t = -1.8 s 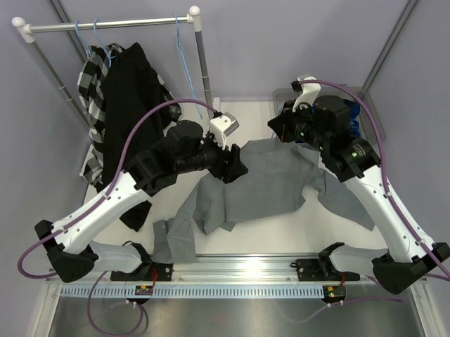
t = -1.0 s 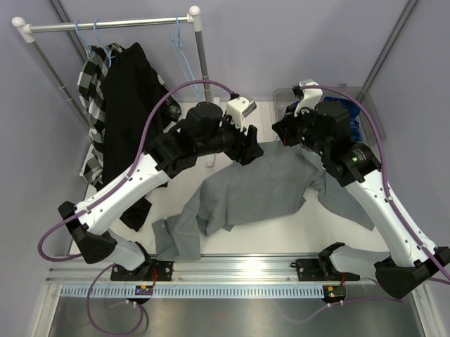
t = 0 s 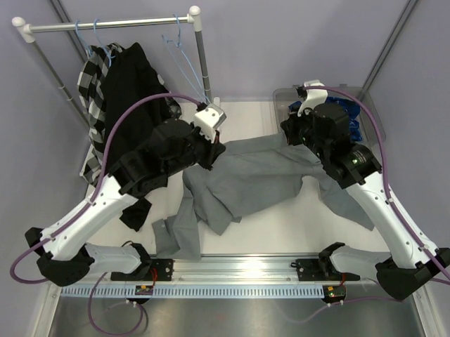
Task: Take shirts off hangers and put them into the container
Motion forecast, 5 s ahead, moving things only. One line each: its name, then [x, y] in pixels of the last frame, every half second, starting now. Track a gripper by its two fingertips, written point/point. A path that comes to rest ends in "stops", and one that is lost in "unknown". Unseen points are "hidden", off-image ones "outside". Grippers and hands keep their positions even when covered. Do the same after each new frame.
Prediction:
gray shirt: [254, 186] [253, 188] [252, 190] [255, 193] [265, 195] stops
light blue wire hanger: [276, 150] [276, 151] [275, 152] [274, 151] [273, 155] [276, 167] [272, 165] [270, 163] [245, 172] [204, 179] [169, 130]
robot's left gripper: [223, 147]/[223, 147] [206, 166]/[206, 166] [199, 159]/[199, 159] [202, 171]/[202, 171] [202, 171]/[222, 187] [200, 153]/[216, 175] [242, 169]/[254, 179] [245, 173]/[245, 173] [224, 175]/[224, 175] [185, 192]/[185, 192] [152, 166]/[152, 166]
robot's right gripper: [286, 123]/[286, 123] [294, 121]/[294, 121] [295, 125]/[295, 125] [297, 121]/[297, 121] [296, 119]/[296, 119] [286, 137]/[286, 137] [277, 132]/[277, 132] [274, 130]/[274, 130] [261, 138]/[282, 128] [269, 146]/[290, 132] [271, 143]/[295, 133]

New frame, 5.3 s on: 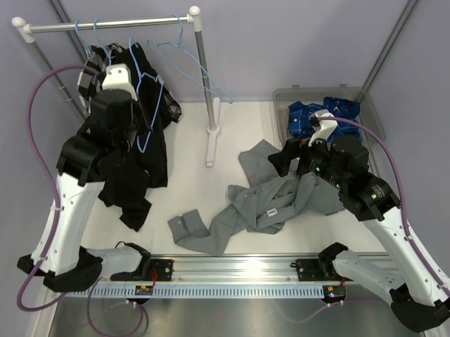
gray shirt: [266, 198] [266, 198] [266, 198] [266, 198] [266, 198] [266, 198] [264, 198] [263, 198] [257, 195] [265, 158] [307, 90]
light blue wire hanger: [146, 97] [146, 82] [146, 68] [146, 64] [146, 64] [146, 63] [147, 65] [149, 66] [153, 64] [153, 66] [155, 69]
light blue wire hanger: [188, 65] [188, 65] [187, 65] [186, 66] [185, 66] [184, 67] [185, 67] [185, 67] [182, 67] [176, 67] [177, 67]
robot's left gripper: [140, 114]/[140, 114] [148, 80]/[148, 80] [146, 83]/[146, 83] [127, 93]/[127, 93] [132, 99]/[132, 99] [144, 84]/[144, 84] [138, 95]/[150, 95] [114, 99]/[147, 98] [124, 113]/[155, 114] [125, 118]/[156, 120] [124, 118]/[155, 120]
robot's right gripper: [270, 156]/[293, 148] [275, 164]/[298, 156] [274, 168]/[297, 161] [273, 170]/[296, 162] [272, 170]/[295, 163] [274, 172]/[296, 166] [276, 172]/[298, 167] [277, 185]/[301, 190] [270, 190]/[280, 194] [269, 158]/[269, 158] [341, 29]/[341, 29]

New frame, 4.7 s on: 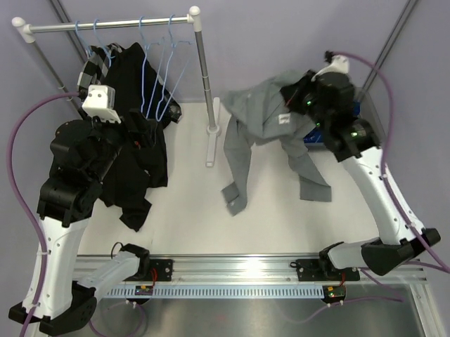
gray shirt: [274, 128] [330, 72] [350, 87] [330, 117] [326, 121] [326, 119] stops
light blue wire hanger: [172, 67] [178, 67] [174, 67] [182, 67] stops
robot's left gripper: [124, 118]/[155, 120] [125, 119]/[156, 120] [130, 124]/[159, 125] [133, 128]/[162, 129] [130, 134]/[159, 135] [132, 137]/[160, 139] [138, 140]/[166, 143] [140, 143]/[167, 146] stops
robot's right gripper: [285, 91]/[285, 91] [367, 1]/[367, 1] [381, 17]/[381, 17] [320, 95]/[320, 95] [310, 121]/[311, 122] [323, 88]/[340, 100] [348, 140]/[366, 156] [339, 154]/[356, 169] [346, 156]/[354, 162] [353, 160]/[353, 160] [374, 117]/[374, 117]

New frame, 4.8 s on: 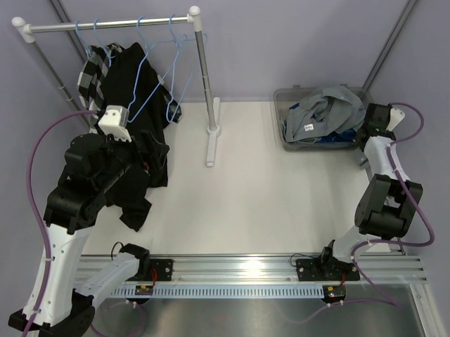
black shirt: [134, 133] [134, 133] [134, 133] [134, 133] [134, 133] [134, 133] [134, 133] [134, 137] [129, 134] [138, 165] [145, 178]
light blue wire hanger: [116, 74] [116, 74] [116, 74] [116, 74] [116, 74] [116, 74] [116, 74] [115, 74] [103, 74] [128, 121] [166, 142]
robot's left gripper: [141, 143]/[168, 146] [141, 143]/[168, 146] [138, 145]/[166, 147] [131, 139]/[159, 139] [103, 110]/[137, 106] [94, 95]/[117, 89] [106, 102]/[124, 97] [122, 102]/[123, 101] [106, 96]/[106, 96] [128, 152]/[129, 152] [159, 173]/[159, 173]
robot's right gripper: [365, 144]/[365, 144] [358, 84]/[358, 84] [322, 114]/[322, 114] [327, 87]/[342, 98] [346, 77]/[371, 87] [316, 134]/[338, 140] [311, 142]/[333, 148] [311, 144]/[333, 149] [308, 145]/[330, 150] [301, 147]/[322, 152] [297, 148]/[318, 153]

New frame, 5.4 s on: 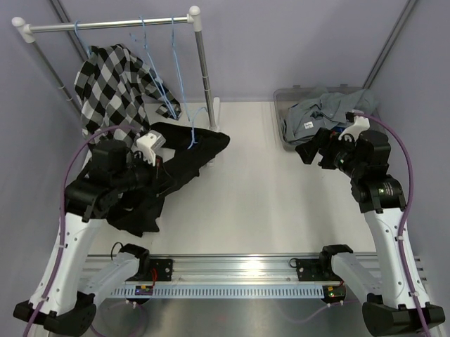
black shirt: [156, 176] [194, 177] [208, 178] [222, 180] [224, 182] [226, 184] [226, 184] [226, 185] [234, 185] [245, 187] [254, 191]
light blue wire hanger: [153, 69] [162, 69] [160, 69] [158, 69] [156, 69] stops
light blue wire hanger: [188, 152] [242, 140] [256, 138] [270, 135] [272, 137] [275, 141] [277, 145] [277, 146] [277, 143] [277, 138] [278, 143]
light blue wire hanger: [179, 67] [188, 67] [187, 67] [186, 67] [183, 67] [179, 67] [178, 67] [179, 67] [177, 67] stops
black and white checkered shirt: [118, 110] [123, 118] [128, 123] [133, 128] stops
robot's left gripper: [176, 181]/[176, 181] [218, 163]/[219, 163] [243, 154]/[244, 155] [246, 155]/[246, 155] [247, 155]/[248, 156] [240, 147]/[251, 156] [246, 140]/[256, 148] [253, 145]/[253, 145] [214, 140]/[214, 140] [201, 166]/[201, 166] [203, 170]/[221, 182]
robot's right gripper: [298, 147]/[319, 150] [282, 132]/[304, 125] [268, 122]/[286, 113] [268, 113]/[284, 106] [270, 109]/[276, 106] [277, 116]/[277, 116] [280, 117]/[280, 117] [282, 118]/[282, 118] [284, 119]/[284, 119] [294, 110]/[294, 110] [297, 113]/[297, 113]

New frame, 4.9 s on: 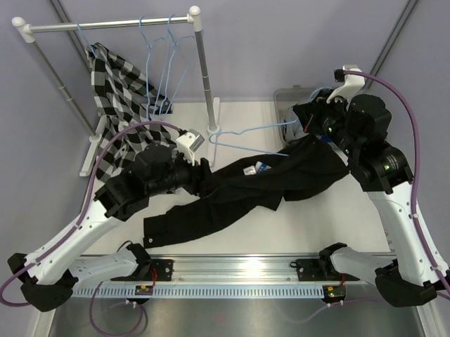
light blue wire hanger: [277, 135] [278, 155] [275, 160] [267, 159] [231, 140] [195, 121] [176, 102] [172, 75] [176, 61] [183, 61] [187, 64]
robot's left gripper: [211, 174]/[223, 182] [196, 148]/[215, 164] [236, 162]/[245, 171] [237, 170]/[237, 170] [193, 175]/[193, 175] [169, 148]/[169, 148] [160, 135]/[160, 135] [167, 105]/[167, 105] [169, 92]/[169, 92] [175, 90]/[175, 90] [180, 90]/[180, 90]
robot's right gripper: [298, 107]/[298, 107] [288, 134]/[288, 134] [281, 130]/[281, 130] [270, 133]/[279, 129] [265, 158]/[284, 145] [270, 170]/[288, 155] [271, 172]/[290, 159] [272, 176]/[291, 162] [274, 178]/[293, 164] stops

